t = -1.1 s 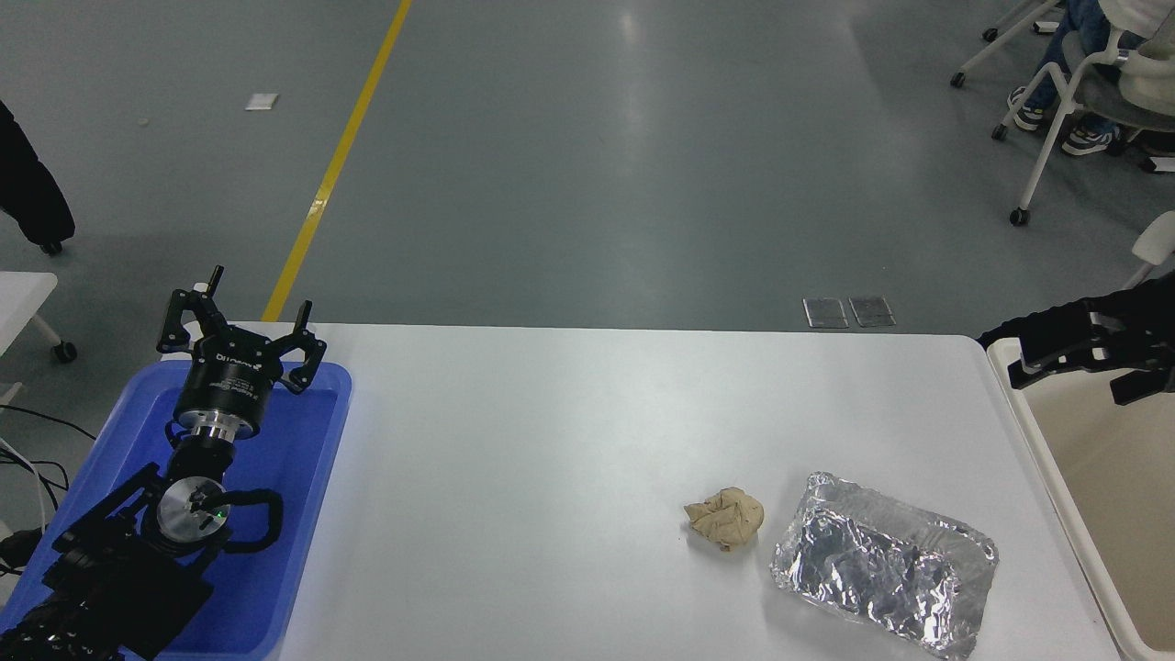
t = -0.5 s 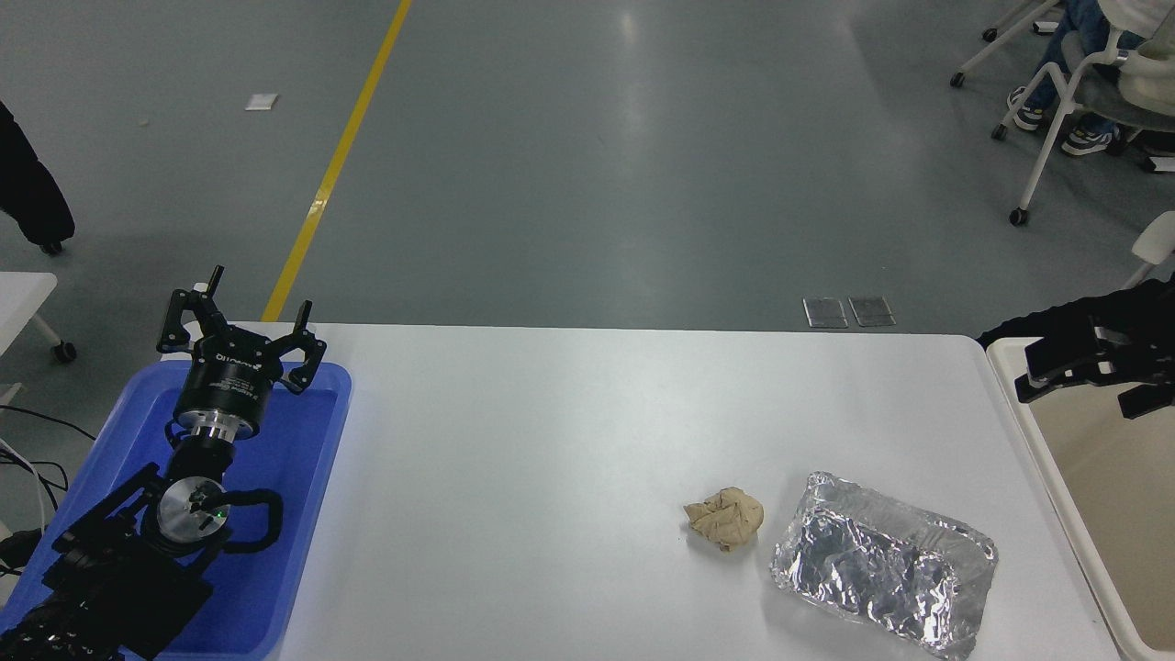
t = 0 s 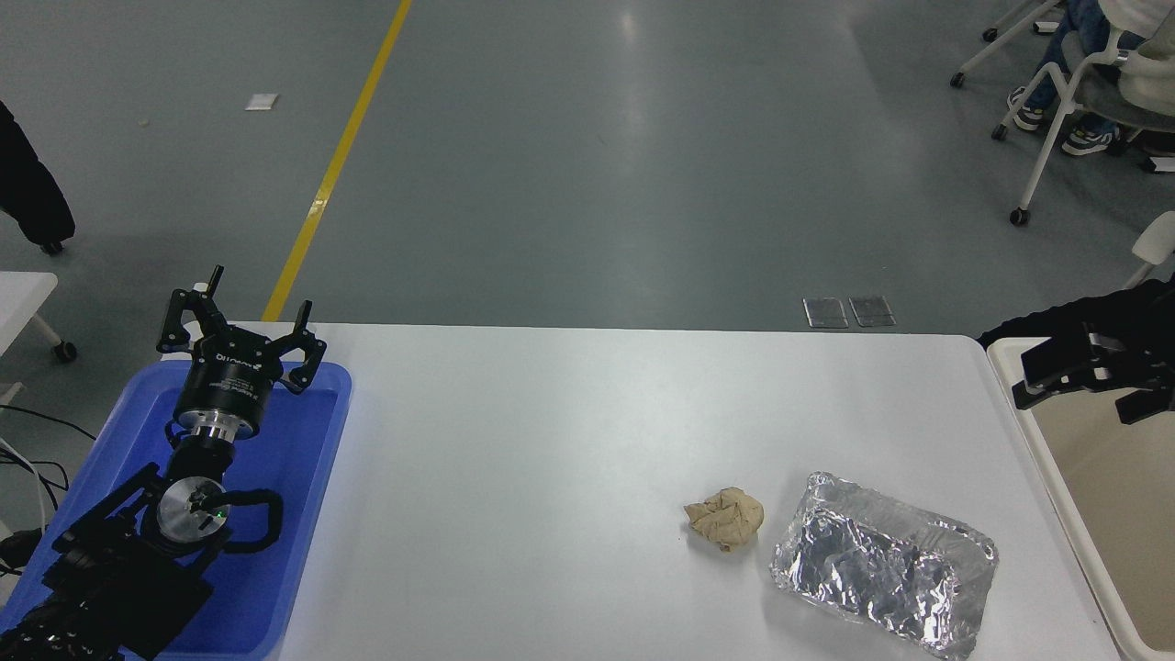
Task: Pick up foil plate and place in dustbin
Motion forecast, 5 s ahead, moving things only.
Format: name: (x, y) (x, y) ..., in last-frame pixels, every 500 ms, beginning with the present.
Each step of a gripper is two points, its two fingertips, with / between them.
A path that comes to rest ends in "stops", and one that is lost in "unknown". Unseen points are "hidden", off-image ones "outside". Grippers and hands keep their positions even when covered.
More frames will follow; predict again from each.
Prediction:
foil plate: (885, 564) (885, 564) (885, 564) (885, 564) (885, 564) (885, 564) (885, 564) (888, 565) (917, 546) (993, 440) (1020, 343)
robot's right gripper: (1025, 400)/(1125, 414) (1028, 405)/(1128, 417) (1048, 389)/(1150, 414) (1107, 448)/outside (1047, 517)/(1145, 551) (973, 566)/(1058, 603) (947, 598)/(993, 619) (973, 612)/(973, 612) (1003, 578)/(1003, 578) (1087, 471)/(1087, 471) (1125, 344)/(1125, 344)

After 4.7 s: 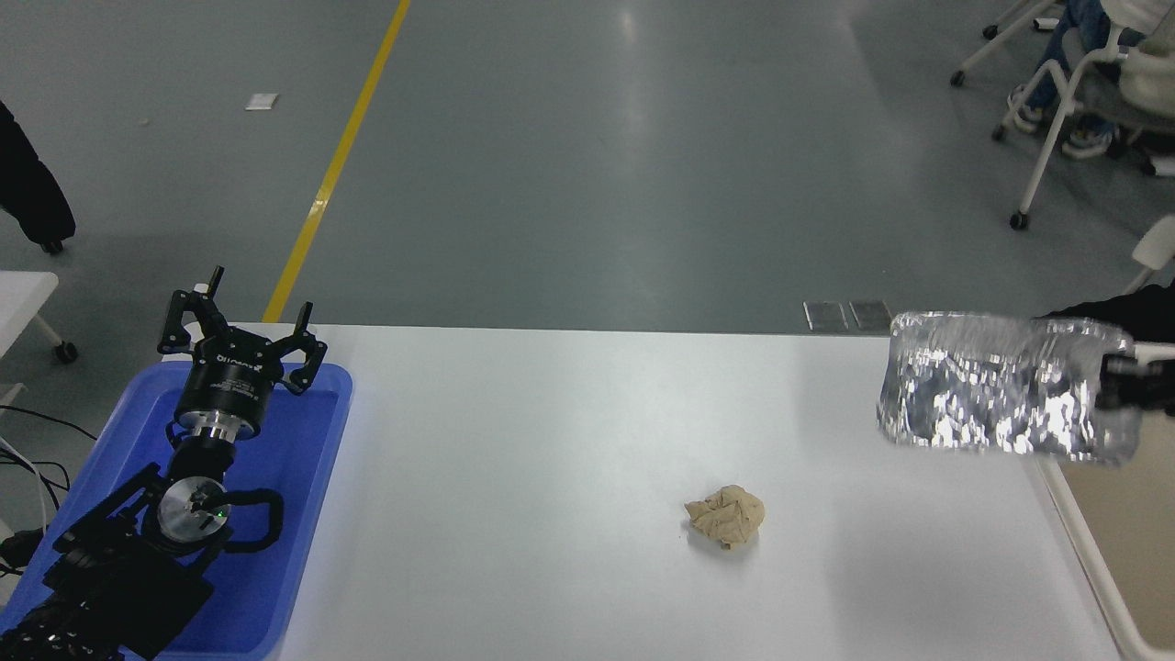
foil plate: (1008, 387) (1026, 318) (1040, 274) (1084, 269) (1155, 292) (1166, 354) (1162, 423) hidden hidden hidden hidden
robot's right gripper: (1103, 421)/(1103, 421) (1142, 310)/(1142, 310) (1159, 281)/(1159, 281) outside outside outside outside outside outside (1103, 241)/outside (993, 205)/(1077, 235)

